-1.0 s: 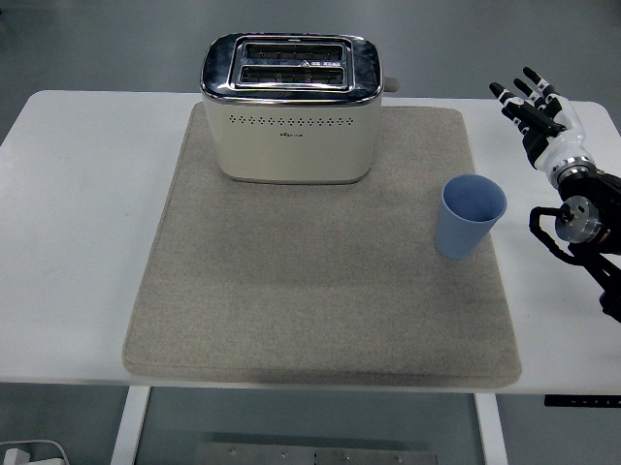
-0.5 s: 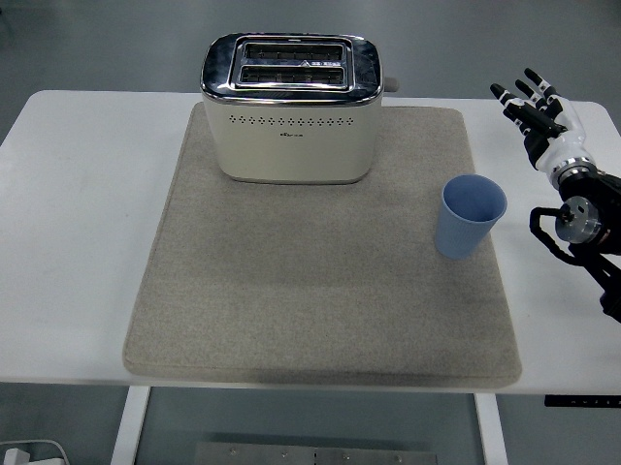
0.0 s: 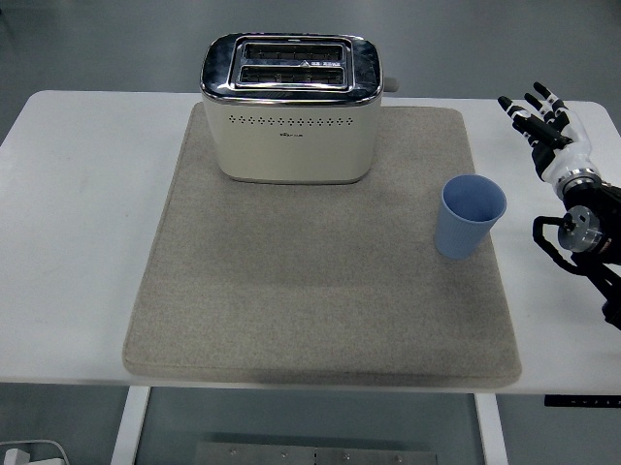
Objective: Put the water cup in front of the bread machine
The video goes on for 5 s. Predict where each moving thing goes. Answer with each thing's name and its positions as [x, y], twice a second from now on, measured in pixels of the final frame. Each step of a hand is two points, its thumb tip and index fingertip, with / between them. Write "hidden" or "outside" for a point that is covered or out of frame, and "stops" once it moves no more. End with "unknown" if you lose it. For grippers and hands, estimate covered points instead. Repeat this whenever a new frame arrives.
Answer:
blue plastic cup: [469, 216] [469, 216] [469, 216] [469, 216] [469, 216] [469, 216] [469, 216] [458, 214] [445, 214] [446, 193] [390, 191]
black and white robot hand: [501, 99]/[537, 85] [523, 93]/[562, 79] [533, 73]/[575, 46] [518, 129]/[548, 80] [561, 207]/[576, 145] [532, 248]/[541, 183] [482, 246]/[492, 180] [451, 235]/[462, 170] [427, 237]/[434, 173] [426, 214]/[430, 155] [371, 204]/[376, 150]

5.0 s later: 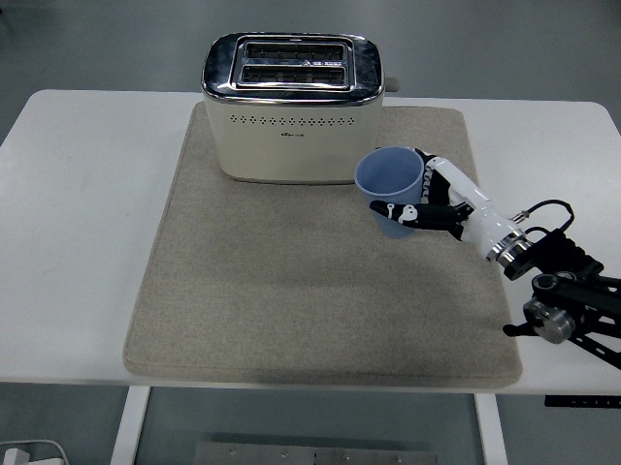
blue plastic cup: [390, 191] [295, 198] [278, 196] [279, 199] [284, 208] [290, 209] stops
black and white robot hand: [371, 204]/[376, 150] [273, 207]/[284, 157] [254, 206]/[266, 154] [254, 206]/[269, 150] [263, 205]/[281, 142] [304, 192]/[321, 128] [389, 160]/[409, 97] [487, 117]/[518, 66] [539, 94]/[578, 63] [550, 87]/[589, 66] [550, 90]/[590, 70]

